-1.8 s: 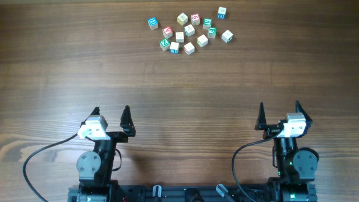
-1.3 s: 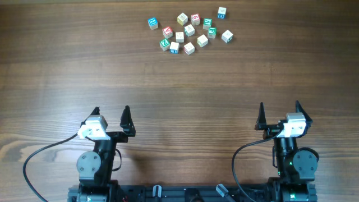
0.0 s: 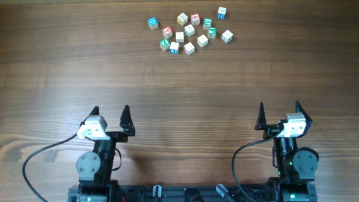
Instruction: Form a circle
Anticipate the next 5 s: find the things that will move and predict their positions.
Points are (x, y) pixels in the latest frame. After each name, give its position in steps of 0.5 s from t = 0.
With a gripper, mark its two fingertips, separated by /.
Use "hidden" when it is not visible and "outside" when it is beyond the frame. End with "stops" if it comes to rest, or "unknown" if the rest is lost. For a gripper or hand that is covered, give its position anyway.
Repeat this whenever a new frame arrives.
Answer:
robot's left gripper: (98, 107)/(127, 107) (116, 101)/(142, 112) (103, 61)/(136, 71) outside (156, 24)/(178, 25) (159, 33)/(179, 27) (156, 34)/(172, 29) (150, 38)/(165, 33) (149, 42)/(154, 41) (92, 39)/(100, 36) (108, 82)/(114, 79)

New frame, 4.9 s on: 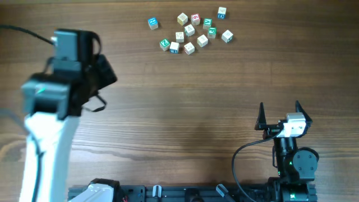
robot's left gripper: (97, 75)/(105, 72) (119, 98)/(123, 95) (101, 98)/(103, 93) (102, 90)/(104, 85) (100, 100)/(109, 77) (81, 1)/outside (153, 6)/outside (173, 32)/(190, 33) (174, 32)/(188, 34) (176, 30)/(181, 30) (108, 33)/(115, 33)

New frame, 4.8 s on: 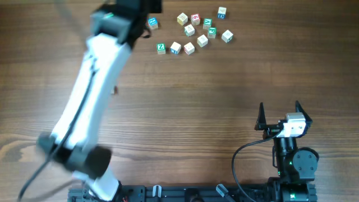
robot's left gripper: outside (119, 71)/(125, 69) (139, 106)/(143, 102) (116, 103)/(119, 98) (110, 122)/(125, 102) (104, 124)/(115, 113) (137, 127)/(153, 107) (154, 51)/(165, 41) (72, 89)/(96, 68) (77, 97)/(101, 77) (80, 98)/(104, 79)
robot's right gripper: (262, 103)/(295, 101) (262, 103)/(295, 101) (262, 103)/(295, 101) (262, 103)/(295, 101) (262, 103)/(295, 101) (262, 103)/(295, 101) (263, 103)/(296, 101) (279, 98)/(314, 95) (258, 46)/(280, 48) (185, 20)/(204, 25) (181, 34)/(196, 46)

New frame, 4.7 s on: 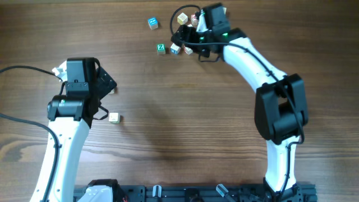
white block with red side: (189, 48) (181, 52) (174, 56) (162, 63) (137, 81) hidden hidden hidden hidden (127, 88) (127, 88)
robot's left gripper: (79, 98)/(103, 79) (80, 99)/(104, 80) (80, 100)/(104, 81) (42, 123)/(48, 94) (20, 94)/(24, 67) (72, 60)/(84, 47) (66, 108)/(72, 101) (71, 100)/(71, 100) (69, 99)/(69, 99) (77, 92)/(77, 92) (76, 92)/(77, 92)
robot's right gripper: (172, 38)/(192, 46) (185, 36)/(197, 48) (187, 46)/(192, 49) (155, 63)/(160, 60) (135, 84)/(140, 80) (136, 86)/(141, 81) (134, 85)/(139, 81) (124, 91)/(130, 85) (129, 94)/(138, 86) (133, 94)/(139, 89) (133, 93)/(135, 92)

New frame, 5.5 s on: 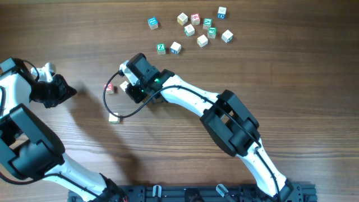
robot's left gripper: (76, 92)/(77, 92) (77, 88)/(77, 88) (93, 73)/(93, 73) (104, 85)/(104, 85) (106, 86)/(106, 86) (107, 87)/(107, 87) (107, 84)/(107, 84) stops
robot's right gripper: (129, 91)/(131, 90) (140, 91)/(140, 91) (173, 67)/(173, 67) stops

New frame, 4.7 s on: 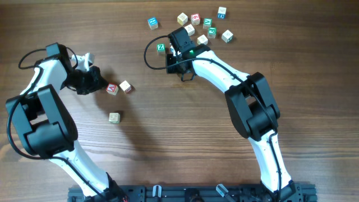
robot's left gripper: (109, 84)/(109, 84) (107, 86)/(107, 86) (107, 92)/(107, 91) (107, 90)/(107, 90) (108, 91)/(108, 91) (107, 88)/(107, 88) (108, 87)/(108, 87) (108, 88)/(108, 88) (97, 87)/(97, 87) stops
robot's right gripper: (173, 67)/(173, 67) (173, 67)/(173, 67) (173, 67)/(173, 67) (173, 67)/(173, 67) (173, 67)/(173, 67) (173, 67)/(173, 67) (173, 67)/(173, 67) (172, 67)/(172, 67) (144, 68)/(144, 68) (136, 79)/(136, 79) (133, 79)/(133, 79)

